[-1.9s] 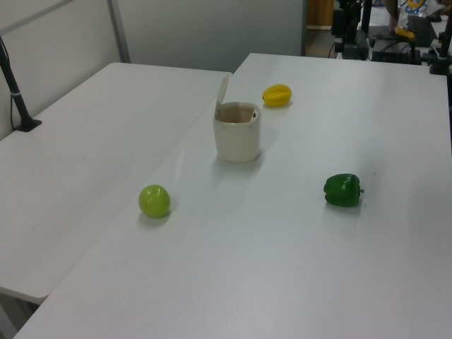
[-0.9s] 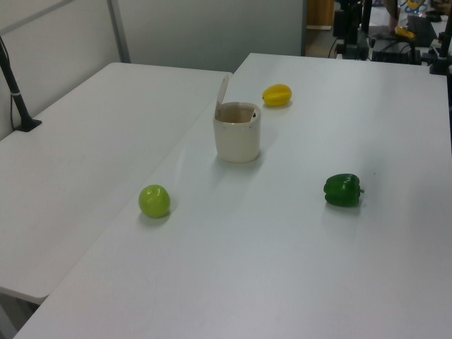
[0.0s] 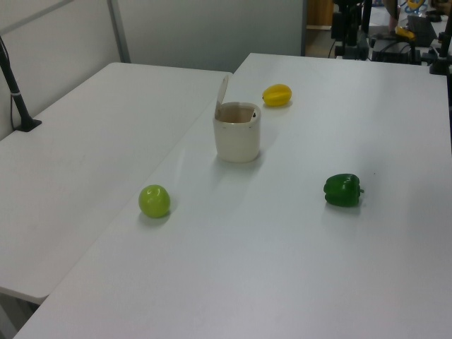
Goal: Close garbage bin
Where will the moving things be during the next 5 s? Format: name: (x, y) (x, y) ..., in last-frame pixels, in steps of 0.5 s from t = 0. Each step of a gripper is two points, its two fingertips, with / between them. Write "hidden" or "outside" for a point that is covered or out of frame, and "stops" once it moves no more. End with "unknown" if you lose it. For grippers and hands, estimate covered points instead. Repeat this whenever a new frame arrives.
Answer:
gripper: (351, 47)/(340, 56) (344, 47)/(332, 56) (328, 53)/(324, 57) (303, 43)/(303, 43) (276, 37)/(276, 37) (247, 43)/(247, 43) (236, 51)/(236, 51) (225, 60)/(225, 60) (220, 67)/(220, 67) (217, 75)/(217, 75) (217, 75)/(217, 75)

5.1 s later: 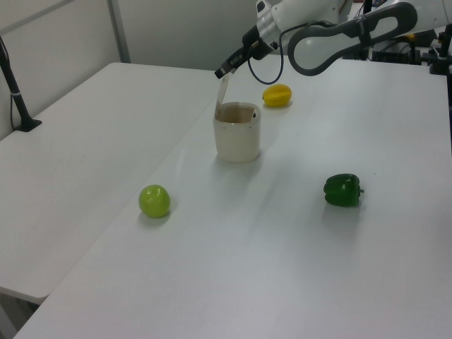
gripper: (217, 75)/(217, 75) (219, 77)/(219, 77) (224, 91)/(224, 91) (232, 104)/(232, 104) (241, 111)/(241, 111) (243, 111)/(243, 111) (245, 111)/(245, 112) (245, 112)/(245, 112) (246, 95)/(246, 95) (293, 89)/(290, 91) (330, 67)/(317, 76)

